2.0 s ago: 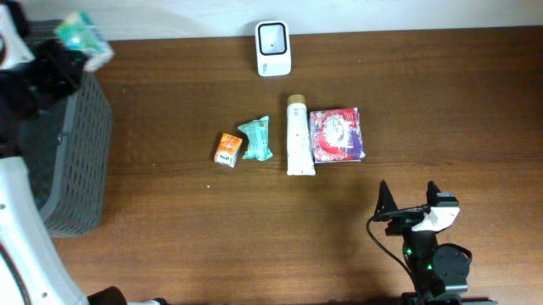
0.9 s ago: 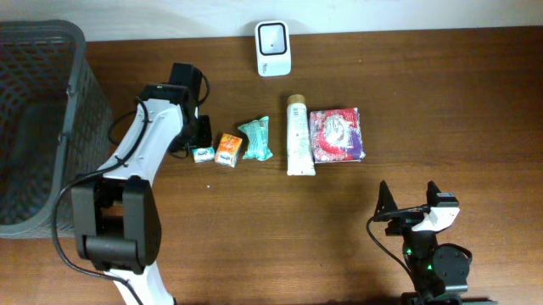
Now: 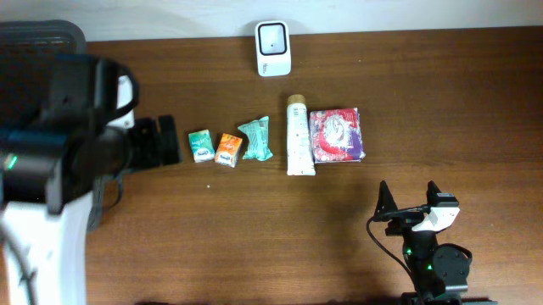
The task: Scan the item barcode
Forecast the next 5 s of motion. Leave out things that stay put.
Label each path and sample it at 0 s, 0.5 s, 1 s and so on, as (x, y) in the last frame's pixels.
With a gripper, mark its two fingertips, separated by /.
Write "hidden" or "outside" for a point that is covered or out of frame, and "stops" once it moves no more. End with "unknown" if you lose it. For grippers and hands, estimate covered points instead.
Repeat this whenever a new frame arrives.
red and purple package: (336, 135) (336, 135) (336, 135) (336, 135) (336, 135) (336, 135) (336, 135) (336, 135) (339, 138) (363, 136) (381, 137)
robot's left gripper: (117, 152)/(175, 140) (98, 219)/(155, 200) stops
robot's right gripper: (385, 183)/(426, 183) (385, 183)/(426, 183) (381, 228)/(421, 183) (367, 130)/(410, 110) (355, 120)/(393, 110) (362, 109)/(400, 103) (360, 118)/(386, 121) (343, 132)/(362, 134) (352, 142)/(352, 143) (382, 114)/(409, 114) (368, 124)/(389, 127)

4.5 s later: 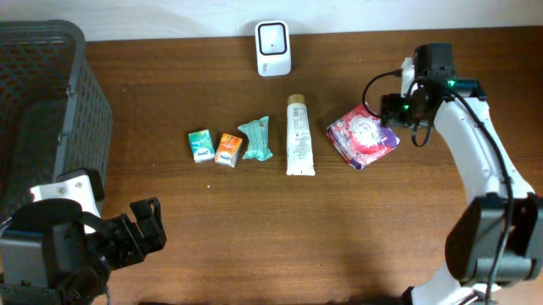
small green tissue pack: (201, 146) (201, 146) (201, 146) (201, 146) (201, 146) (201, 146) (201, 146) (201, 146) (201, 146) (188, 143) (188, 143)
small orange tissue pack: (228, 150) (228, 150) (228, 150) (228, 150) (228, 150) (228, 150) (228, 150) (228, 150) (228, 150) (210, 145) (210, 145)
teal wipes packet: (256, 139) (256, 139) (256, 139) (256, 139) (256, 139) (256, 139) (256, 139) (256, 139) (256, 139) (236, 137) (232, 136)
white tube with gold cap: (300, 136) (300, 136) (300, 136) (300, 136) (300, 136) (300, 136) (300, 136) (300, 136) (290, 137) (259, 141) (256, 138)
red and purple package: (363, 136) (381, 137) (398, 138) (403, 139) (355, 141) (345, 141) stops
robot's right gripper: (382, 114)/(409, 114) (368, 124)/(389, 127) (374, 131)/(374, 131) (406, 131)/(413, 131) (303, 141)/(341, 132) (358, 116)/(394, 121) (331, 116)/(331, 116) (313, 120)/(313, 120) (303, 137)/(303, 137) (277, 136)/(279, 136) (289, 124)/(291, 124)

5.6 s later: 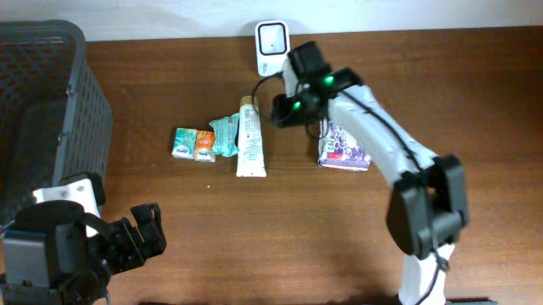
red and purple package: (345, 141) (345, 141) (345, 141) (345, 139) (348, 137) (352, 137) (350, 138) (326, 97) (291, 39) (274, 27) (301, 42)
robot's right gripper: (273, 114)/(293, 112) (386, 88)/(425, 101) (375, 124)/(401, 135) (343, 148)/(343, 148) (405, 126)/(405, 126) (285, 142)/(316, 135) (363, 117)/(395, 120) (334, 141)/(334, 141) (291, 37)/(291, 37) (278, 36)/(278, 37) (307, 34)/(307, 34)

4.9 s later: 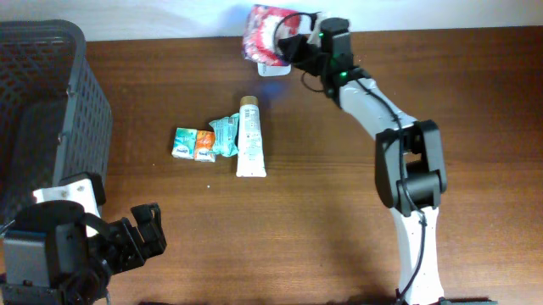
white tube with gold cap: (250, 137) (250, 137) (250, 137) (250, 137) (250, 137) (250, 137) (304, 139) (329, 139) (320, 142) (318, 143) (309, 145)
red and purple package: (271, 36) (420, 68) (478, 80) stops
robot's right gripper: (281, 40)/(281, 40) (460, 62)/(459, 64) (473, 51)/(472, 83) (332, 77)/(361, 87) (253, 135)/(281, 134) (245, 141)/(256, 141) (296, 139)/(296, 139) (332, 146)/(342, 142) (288, 158)/(321, 142) (303, 147)/(326, 143) (310, 155)/(310, 155)

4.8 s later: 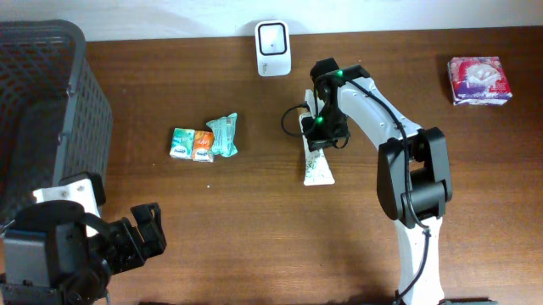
white tube with gold cap: (315, 144) (301, 146) (279, 81) (265, 46) (260, 55) (257, 64) (269, 61) (280, 56) (372, 79) (465, 124) (484, 147)
robot's right gripper: (311, 149)/(312, 149) (297, 149)/(297, 149) (268, 89)/(268, 89) (263, 53)/(263, 53) (257, 33)/(257, 33) (255, 63)/(255, 64) (254, 65)/(254, 65) (266, 61)/(266, 61) (365, 59)/(365, 59) (484, 94)/(486, 99) (476, 109)/(484, 118)

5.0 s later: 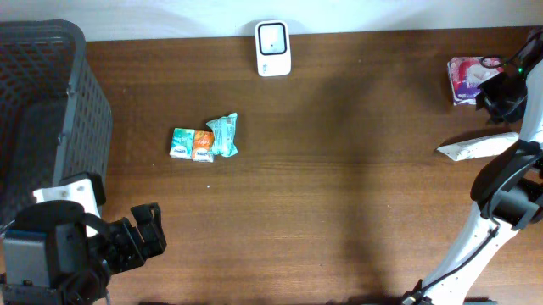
small orange tissue pack: (203, 146) (203, 146) (202, 147) (193, 161) (188, 169) stops
teal wipes packet: (222, 136) (222, 136) (222, 137) (218, 150) (216, 158) hidden (306, 142) (310, 151) (314, 146) (312, 146) (308, 147)
robot's right gripper: (476, 109)/(484, 118) (281, 97)/(315, 100) (215, 122)/(237, 124) (210, 145)/(222, 145) (246, 146)/(246, 146) (335, 145)/(346, 140) (299, 154)/(311, 146) (305, 147)/(322, 137) (293, 160)/(309, 149) (304, 133)/(305, 133) (299, 137)/(310, 134)

